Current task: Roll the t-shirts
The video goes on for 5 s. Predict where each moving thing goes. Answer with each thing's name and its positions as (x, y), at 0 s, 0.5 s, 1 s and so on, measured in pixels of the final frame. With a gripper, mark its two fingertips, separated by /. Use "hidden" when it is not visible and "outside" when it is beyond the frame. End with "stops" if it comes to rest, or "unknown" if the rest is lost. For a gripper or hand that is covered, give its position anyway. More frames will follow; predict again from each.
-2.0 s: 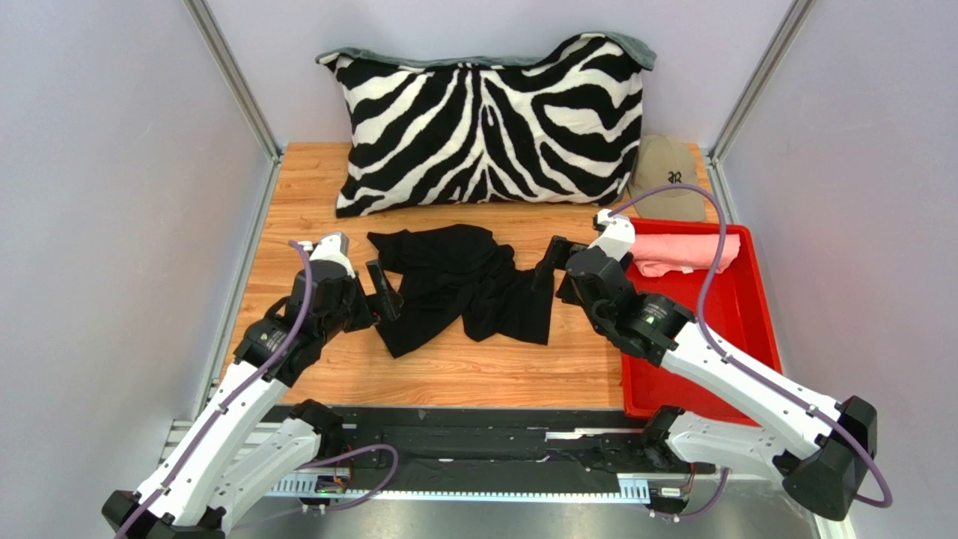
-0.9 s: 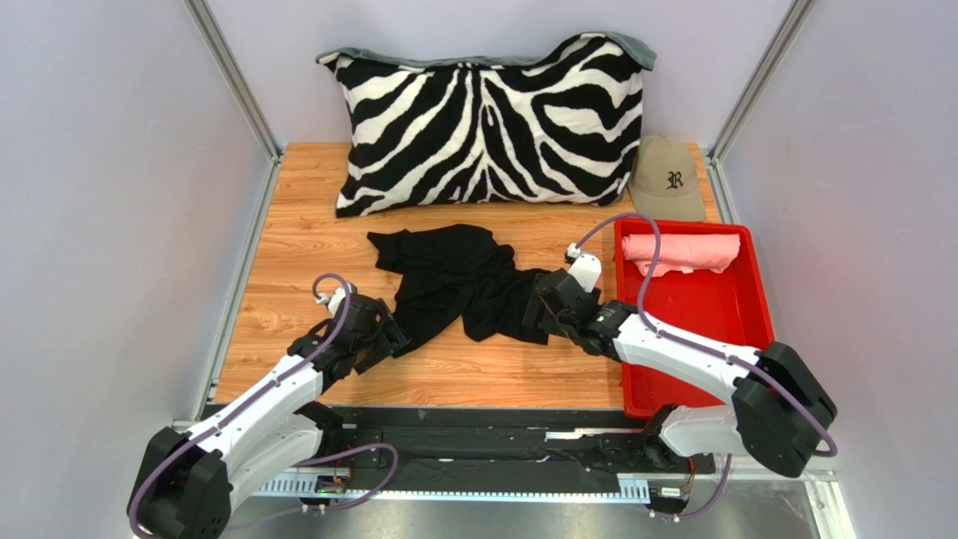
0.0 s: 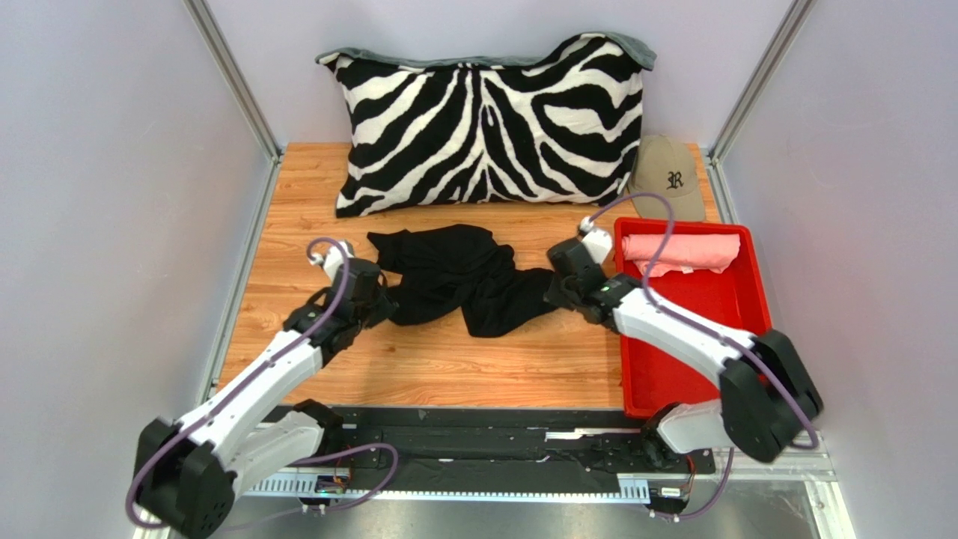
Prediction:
black t-shirt: (464, 279) (457, 265) (435, 242) (459, 239) (457, 254) (461, 268) (438, 280) (428, 269) stops
left gripper: (388, 304)/(392, 311) (330, 234)/(334, 245) (265, 217)/(271, 228) (255, 209)/(262, 215) (205, 223)/(213, 228) (242, 199)/(248, 206) (322, 173)/(333, 194) (314, 196)/(325, 236) (324, 305)/(301, 344) (313, 325)/(296, 367) (306, 322)/(295, 351)
right gripper: (552, 289)/(551, 299) (601, 184)/(603, 194) (630, 121)/(630, 136) (699, 82)/(697, 97) (738, 67)/(738, 82) (674, 62)/(673, 78) (544, 83)/(540, 109) (556, 114)/(542, 166) (561, 242)/(552, 294) (556, 293)/(553, 344) (527, 316)/(529, 359)

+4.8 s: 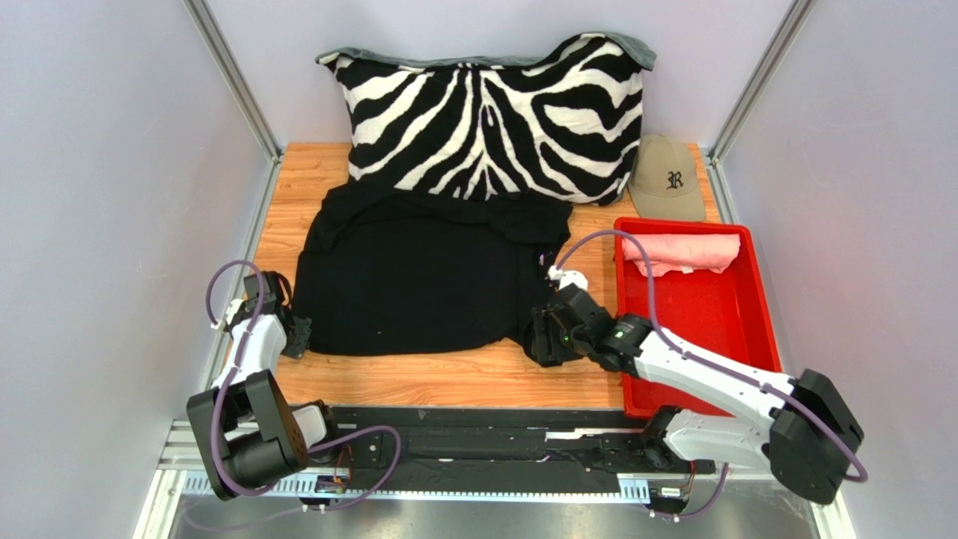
left gripper: (308, 325)/(296, 356) (302, 317)/(293, 341) (296, 309)/(290, 327) stops
right gripper: (537, 311)/(540, 359) (504, 327)/(503, 357) (475, 339)/(470, 354) (540, 301)/(538, 316) (544, 276)/(544, 310) (530, 298)/(532, 346) (524, 326)/(531, 362) (533, 316)/(538, 336) (542, 304)/(544, 345) (511, 331)/(526, 375) (492, 343)/(513, 381)

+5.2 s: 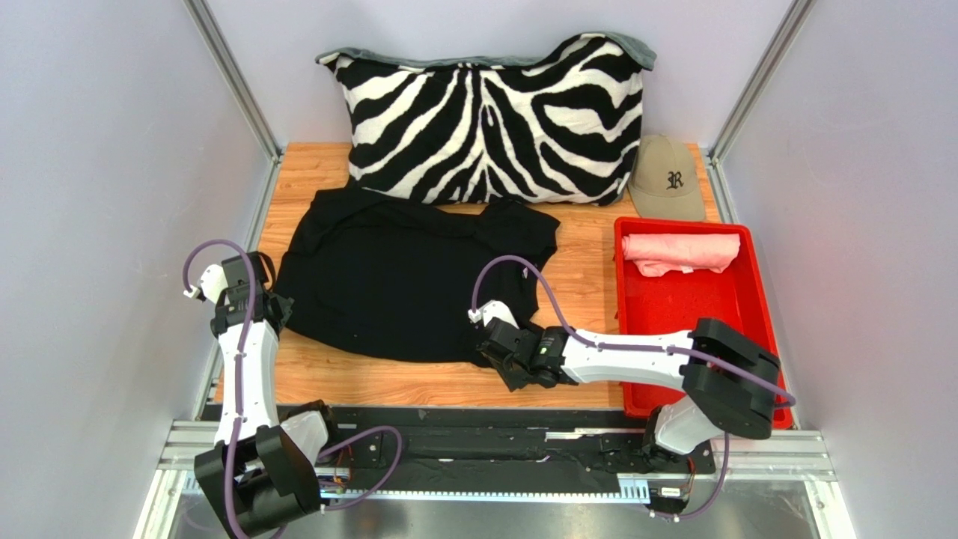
right gripper: (484, 347)/(507, 383) (460, 341)/(476, 373) (477, 353)/(502, 393) (479, 350)/(505, 391) (478, 350)/(507, 385) (462, 349)/(473, 369) (457, 370)/(482, 412) (463, 376)/(484, 413) (513, 280)/(517, 326) (526, 284)/(522, 314) (544, 278)/(545, 299)

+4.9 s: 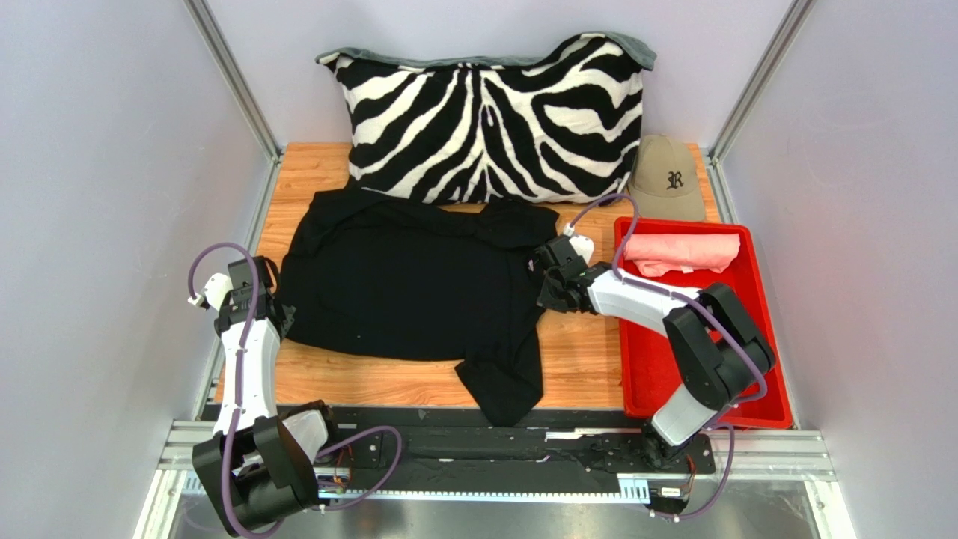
left gripper: (293, 310)/(287, 328) (291, 309)/(285, 327) (289, 309)/(283, 327) (291, 310)/(285, 330) (292, 311)/(286, 331) (292, 311)/(286, 331) (296, 324)/(286, 353) (289, 333)/(279, 366) stops
right gripper: (540, 280)/(540, 301) (556, 272)/(559, 294) (559, 274)/(566, 302) (506, 338)/(521, 380) (493, 392)/(494, 424) (482, 398)/(484, 422) (507, 352)/(517, 373) (514, 329)/(535, 364) (520, 320)/(545, 362) (528, 317)/(551, 359) (530, 317)/(552, 361)

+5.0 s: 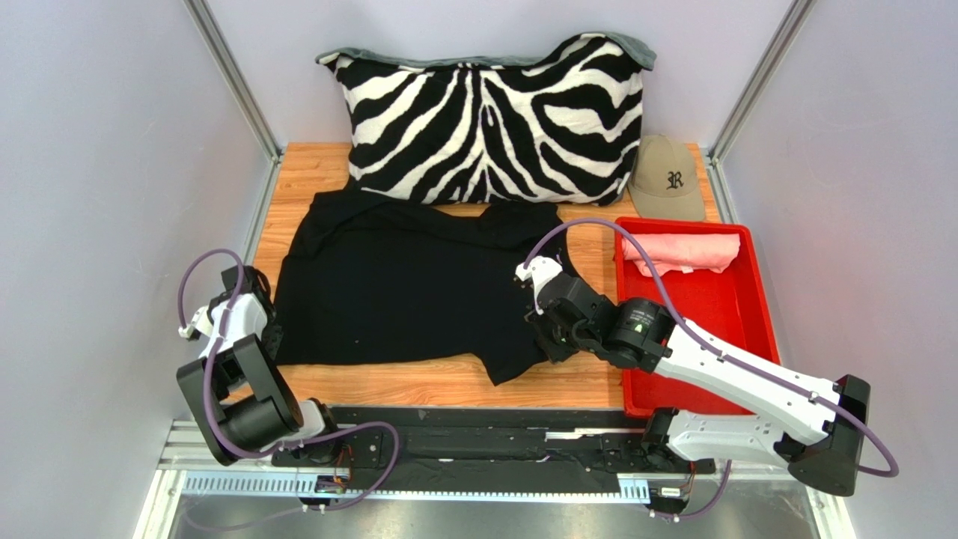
black t-shirt: (434, 286) (433, 285) (424, 288) (427, 301) stops
left gripper: (283, 329)/(274, 361) (282, 328)/(274, 356) (269, 309)/(265, 327) (266, 310)/(263, 324) (280, 276)/(276, 289) (291, 263)/(284, 281) (297, 262)/(287, 284) (298, 262)/(287, 289) (295, 265)/(281, 299) (284, 287)/(268, 320) (293, 317)/(275, 357)
right gripper: (530, 317)/(552, 361) (535, 316)/(555, 357) (557, 329)/(566, 360) (577, 342)/(580, 363) (551, 319)/(559, 334) (535, 297)/(544, 308) (536, 290)/(545, 300) (536, 284)/(547, 295) (532, 277)/(548, 293) (528, 262)/(540, 301) (555, 292)/(556, 340)

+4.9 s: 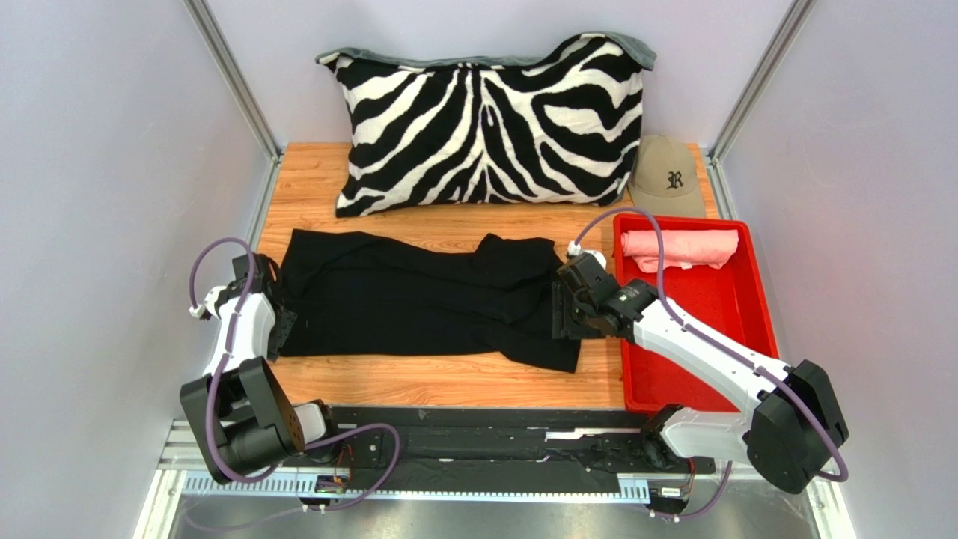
left gripper: (293, 316)/(275, 358) (292, 319)/(276, 354) (290, 319)/(276, 349) (288, 317)/(277, 342) (284, 311)/(275, 332) (280, 307)/(271, 330) (283, 306)/(269, 335) (279, 304)/(262, 338) (284, 317)/(268, 353) stops
right gripper: (555, 290)/(557, 338) (556, 301)/(553, 349) (563, 309)/(560, 352) (572, 329)/(569, 351) (574, 317)/(572, 332) (576, 308)/(578, 326) (576, 303)/(575, 339) (571, 301)/(568, 345) (569, 301)/(567, 347) stops

